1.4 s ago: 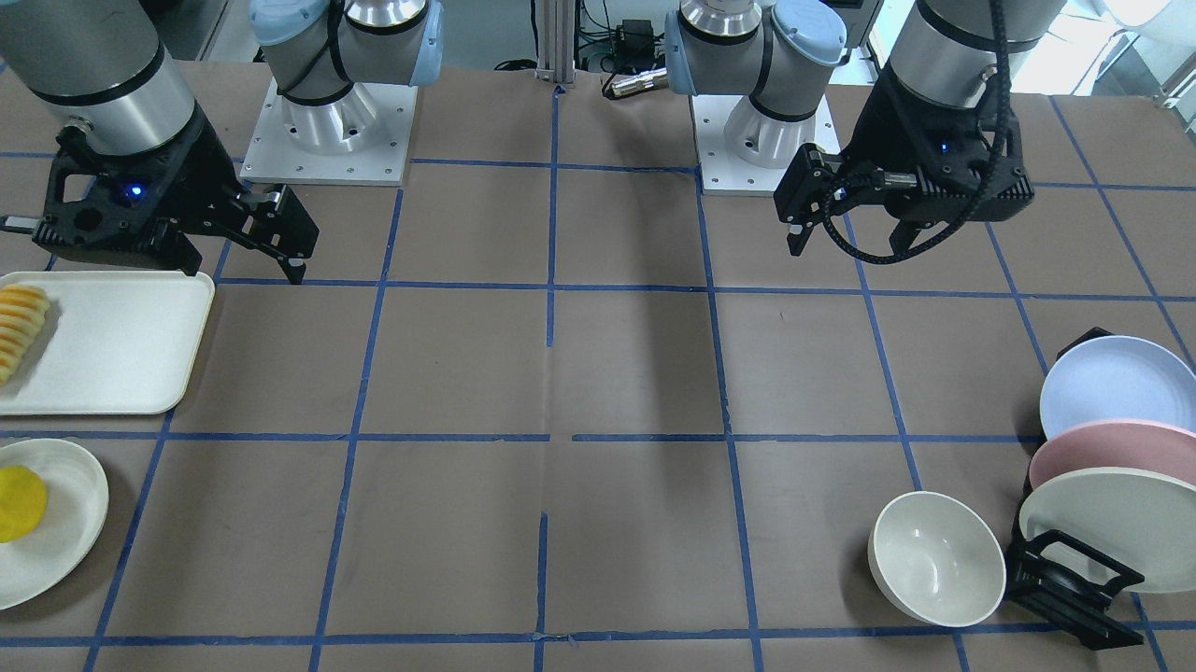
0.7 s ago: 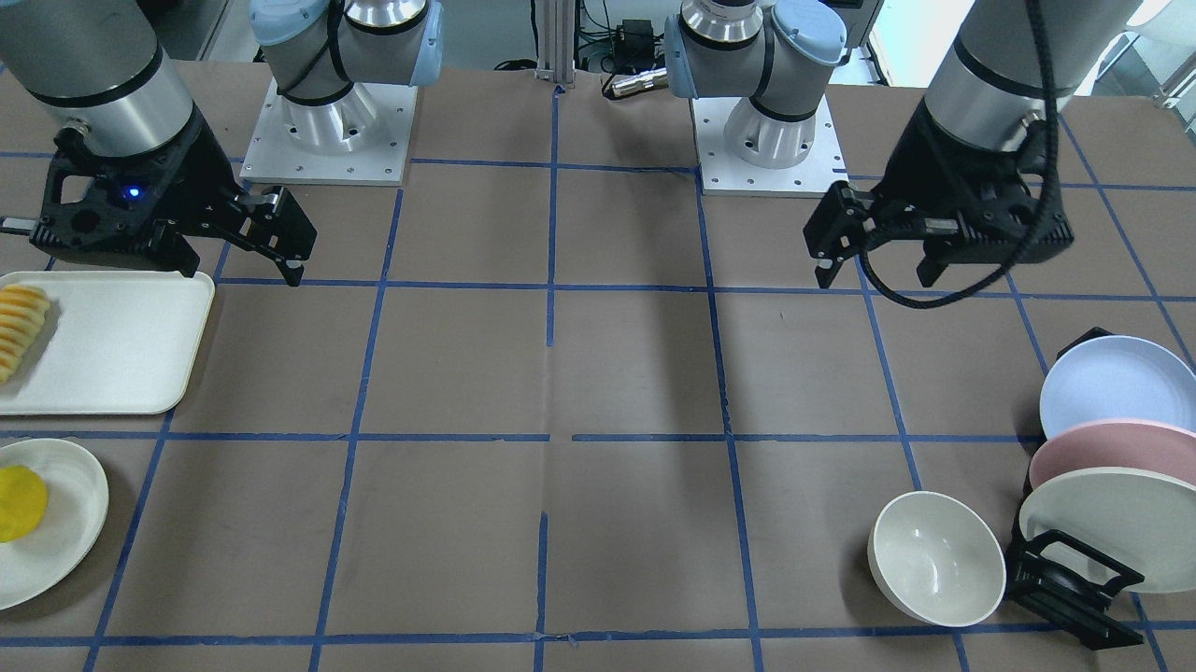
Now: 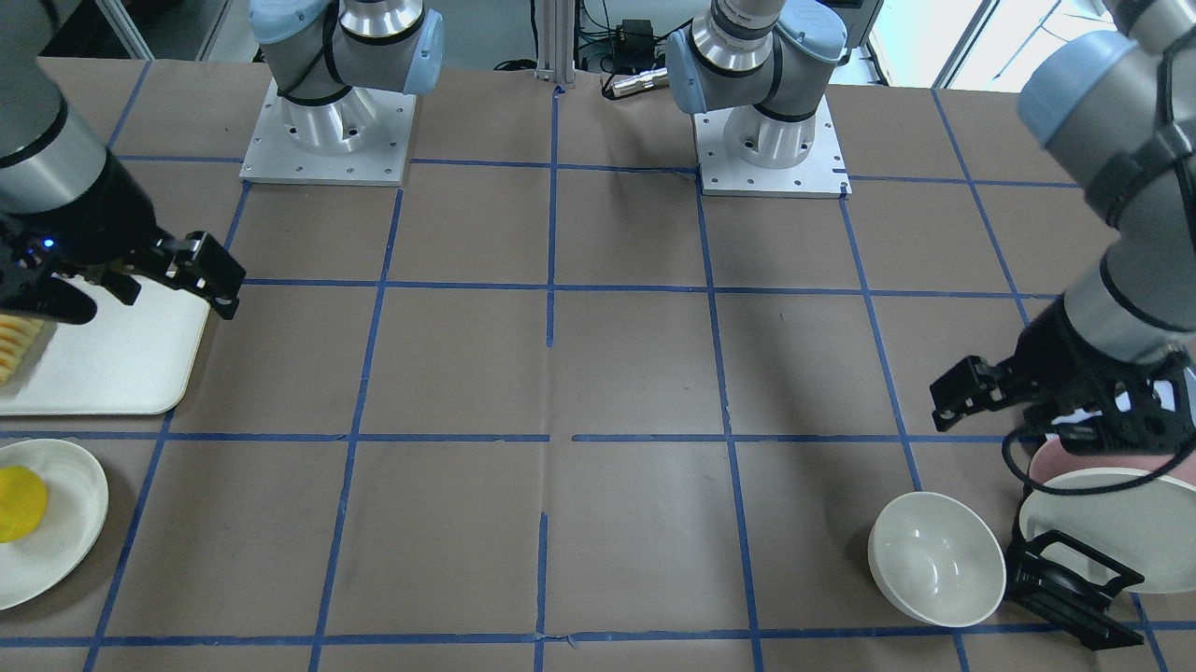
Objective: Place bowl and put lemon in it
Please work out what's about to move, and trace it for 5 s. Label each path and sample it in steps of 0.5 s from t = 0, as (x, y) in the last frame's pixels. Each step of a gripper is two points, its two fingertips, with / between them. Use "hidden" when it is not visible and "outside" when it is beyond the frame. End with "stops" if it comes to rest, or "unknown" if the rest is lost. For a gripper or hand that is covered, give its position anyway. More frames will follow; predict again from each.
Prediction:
white bowl: (936, 558) (936, 558) (936, 558) (935, 558) (933, 558) (912, 554) (857, 543) (801, 532) (697, 495) (585, 453) (546, 439)
yellow lemon: (13, 504) (13, 504) (13, 504) (13, 504) (13, 504) (12, 503) (7, 500) (3, 497) (42, 476) (88, 451) (195, 436)
robot's left gripper: (1037, 467)/(956, 466) (1031, 532)/(957, 530) (1029, 555)/(957, 551) (1012, 555)/(947, 549) (989, 552)/(948, 548) (969, 554)/(961, 554) (969, 552)/(969, 552) (879, 538)/(879, 538) (688, 504)/(688, 504) (606, 454)/(606, 454) (600, 434)/(600, 434)
robot's right gripper: (192, 330)/(103, 317) (95, 391)/outside (20, 446)/outside (14, 478)/outside (27, 483)/outside (37, 488)/outside (38, 500)/outside (25, 498)/outside (24, 478)/outside (105, 451)/(48, 447) (226, 440)/(170, 430)

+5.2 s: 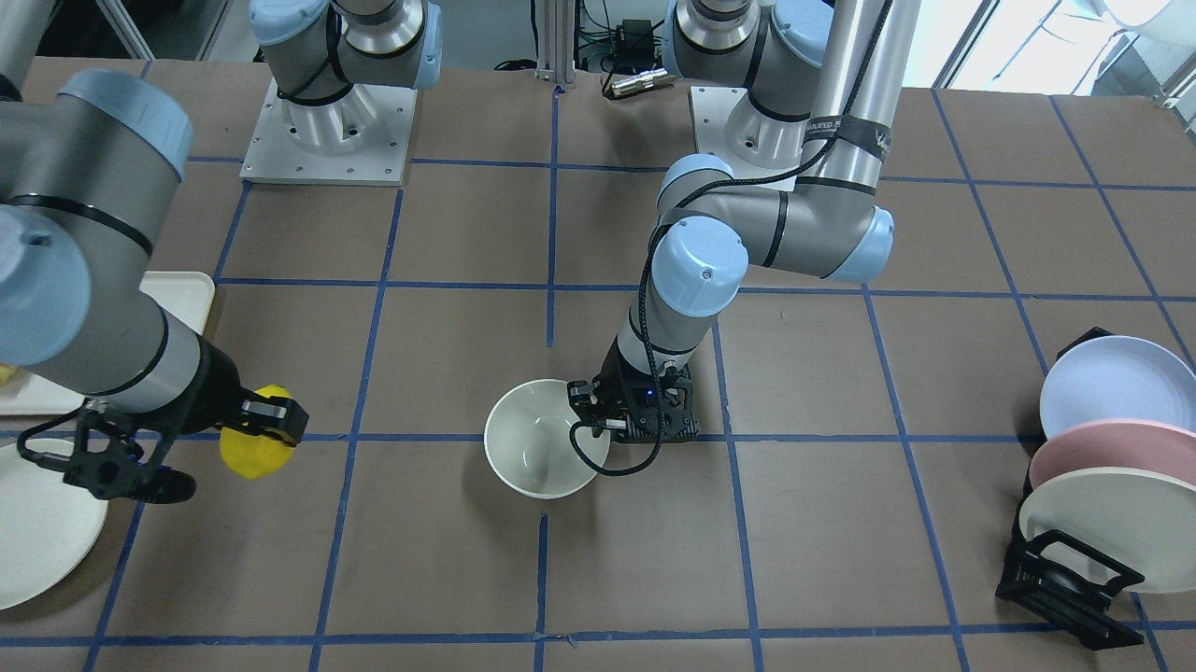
yellow lemon: (258, 431) (351, 435) (445, 439) (501, 444) (524, 450) (546, 455) (546, 453) (546, 451) stops
robot's left gripper: (605, 432)/(600, 432) (651, 428)/(594, 427) (787, 361)/(707, 357) (854, 274)/(765, 271) (860, 267)/(771, 265) (871, 261)/(780, 260) (877, 256)/(786, 256) stops
robot's right gripper: (289, 435)/(233, 424) (391, 424)/(337, 410) (484, 421)/(431, 411) (562, 441)/(511, 433) (569, 440)/(521, 434) (569, 447)/(522, 441) (566, 443)/(521, 437) (574, 440)/(509, 432) (551, 430)/(477, 420) (397, 402)/(309, 390) (281, 338)/(193, 315)

